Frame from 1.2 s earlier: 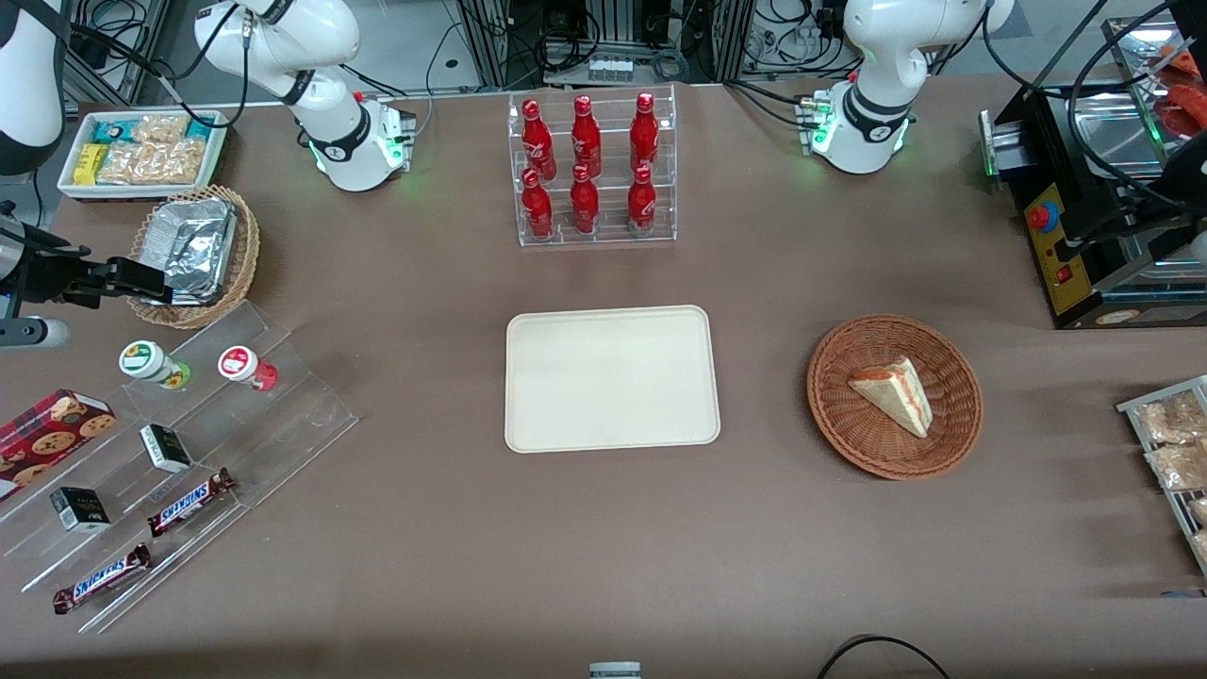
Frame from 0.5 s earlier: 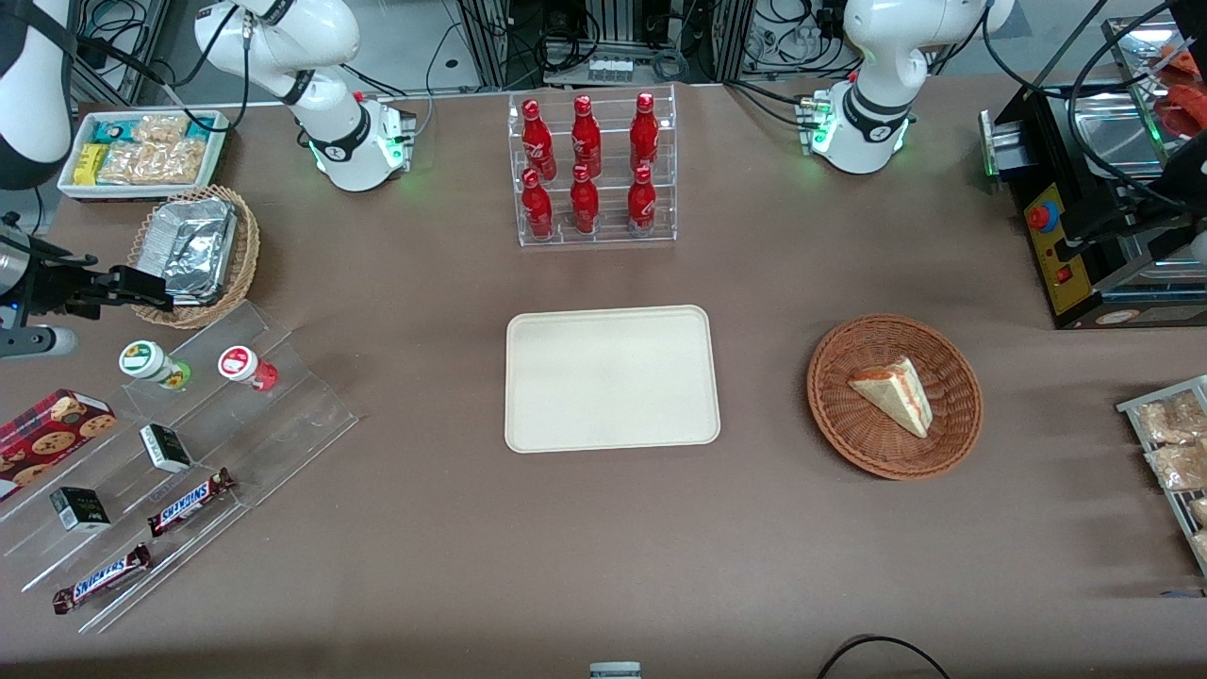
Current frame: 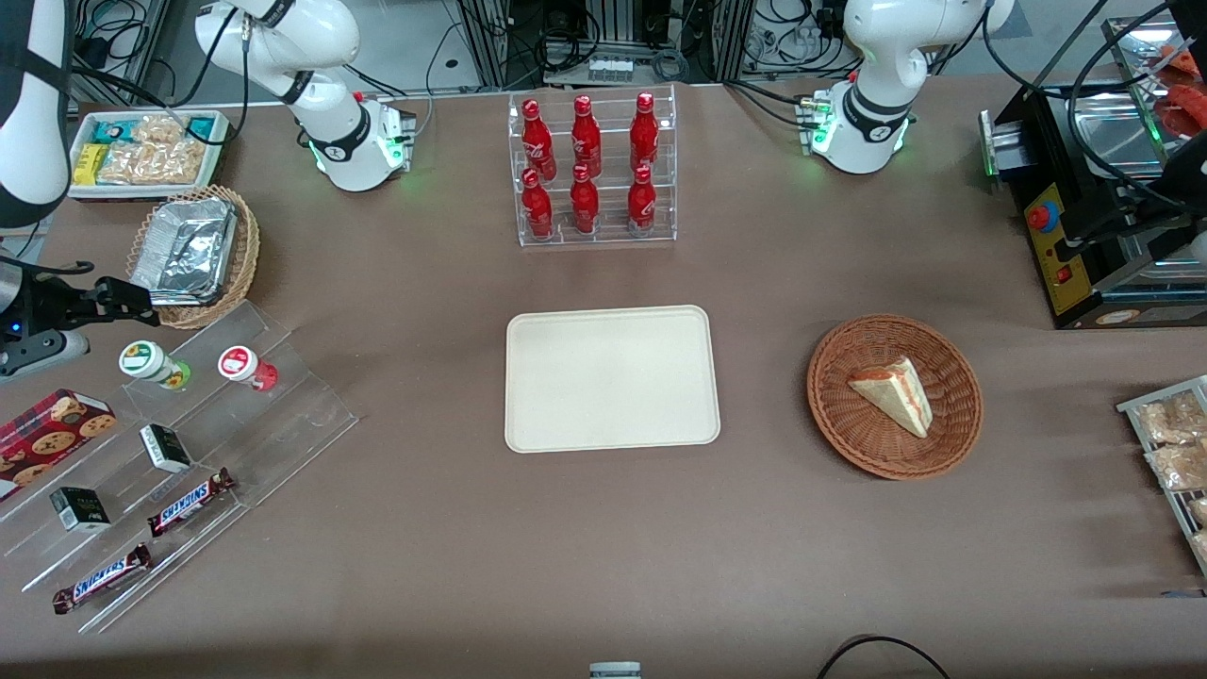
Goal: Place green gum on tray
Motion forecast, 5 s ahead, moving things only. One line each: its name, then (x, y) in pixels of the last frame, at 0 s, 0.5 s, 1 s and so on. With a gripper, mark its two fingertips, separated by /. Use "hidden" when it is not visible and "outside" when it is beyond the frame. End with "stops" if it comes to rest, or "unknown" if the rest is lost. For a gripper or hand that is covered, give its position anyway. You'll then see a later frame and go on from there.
green gum canister with white lid: (153, 364) (153, 364) (153, 364) (153, 364) (153, 364) (162, 363) (204, 361) (249, 358) (373, 343) hidden hidden
gripper: (90, 345)/(155, 321) (72, 370)/(129, 329) (80, 376)/(134, 335) (105, 377)/(156, 339) (118, 378)/(167, 342) (133, 373)/(164, 351) (137, 371)/(169, 347) (227, 365)/(259, 343) (356, 341)/(390, 328) (461, 343)/(496, 339) (541, 368)/(575, 369)

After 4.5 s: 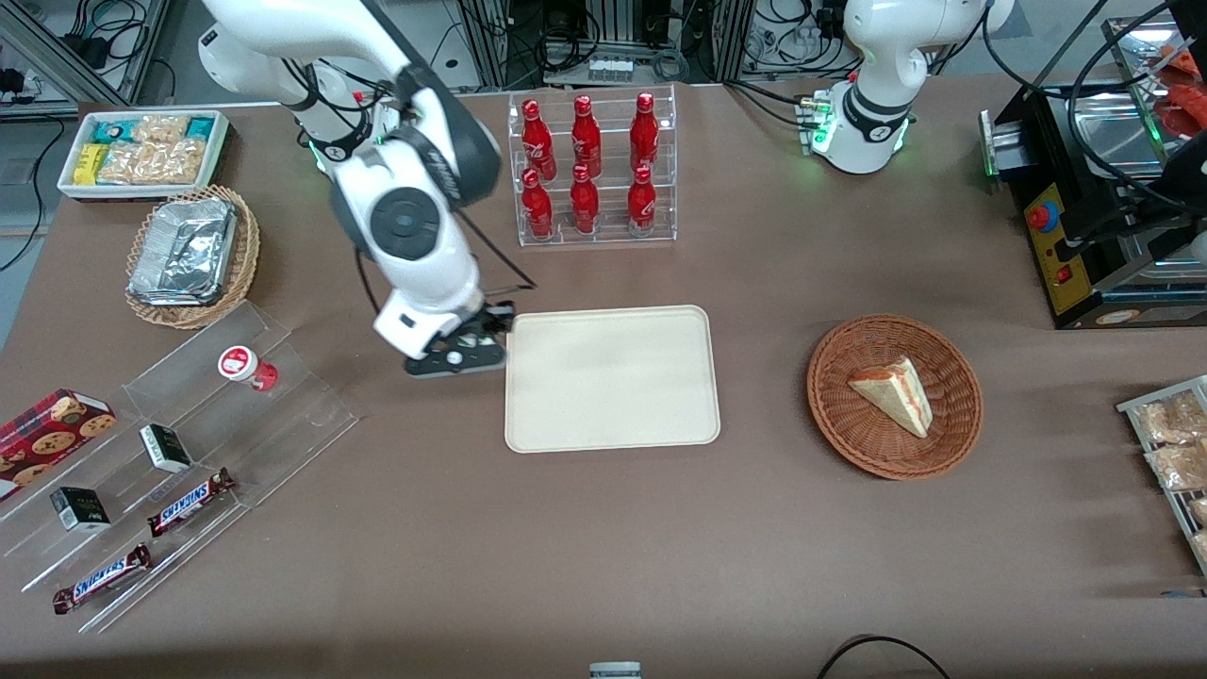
gripper: (459, 343)/(495, 338) (540, 368)/(574, 369) (583, 373)/(615, 375) (586, 374)/(616, 376) (577, 374)/(624, 377) (576, 377)/(626, 375) (542, 357)/(596, 349) (472, 330)/(533, 320) (399, 340)/(464, 335) (261, 358)/(323, 366) (149, 346)/(213, 347)

